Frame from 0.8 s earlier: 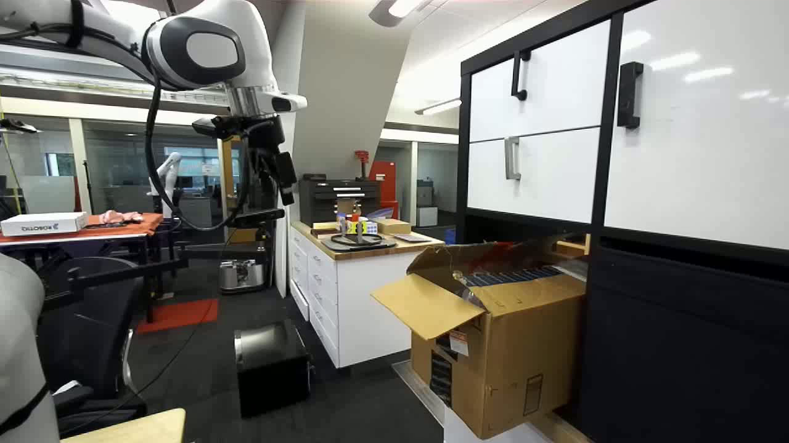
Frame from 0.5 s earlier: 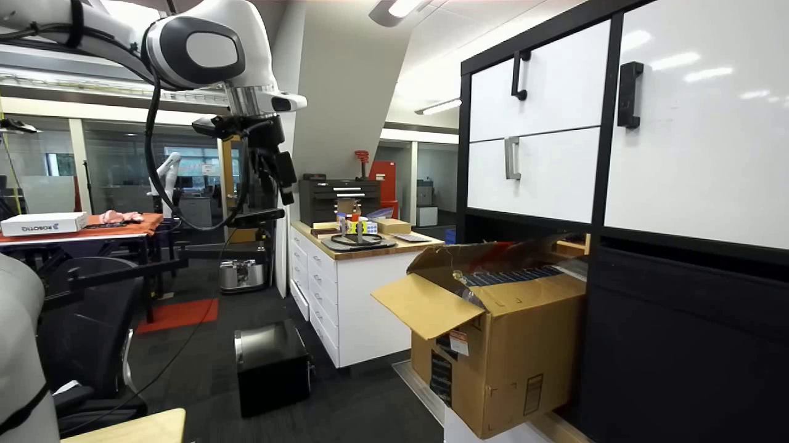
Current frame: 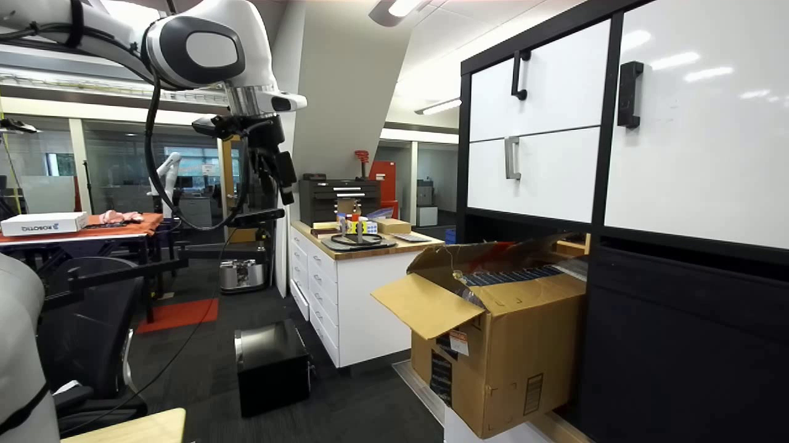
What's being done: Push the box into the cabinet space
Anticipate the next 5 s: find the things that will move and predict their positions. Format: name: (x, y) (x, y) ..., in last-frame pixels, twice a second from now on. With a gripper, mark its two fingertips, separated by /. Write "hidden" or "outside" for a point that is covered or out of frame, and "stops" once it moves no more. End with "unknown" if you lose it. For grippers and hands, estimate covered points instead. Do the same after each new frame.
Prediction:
gripper: (289, 203)/(271, 194) (289, 203)/(271, 194) (316, 217)/(296, 212) (352, 240)/(332, 237) (388, 254)/(367, 249) (403, 269)/(381, 263) (402, 269)/(380, 263) (414, 285)/(391, 279) (428, 319)/(406, 309) (437, 338)/(416, 324) (442, 341)/(432, 333)

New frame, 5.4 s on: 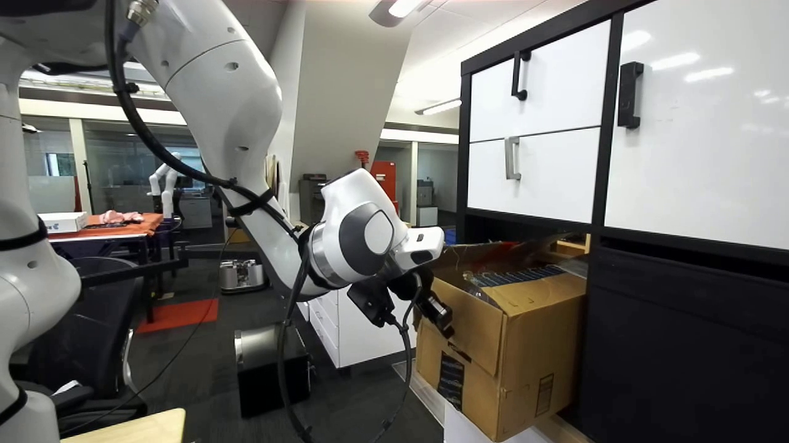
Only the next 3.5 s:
brown cardboard box: (501, 335) (511, 326) (517, 317) (522, 311) stops
gripper: (448, 333)/(447, 332) (462, 327)/(461, 326) (471, 312)/(471, 312) (481, 305)/(481, 305) (479, 314)/(470, 311) (475, 316)/(452, 314) (458, 318)/(433, 321) unknown

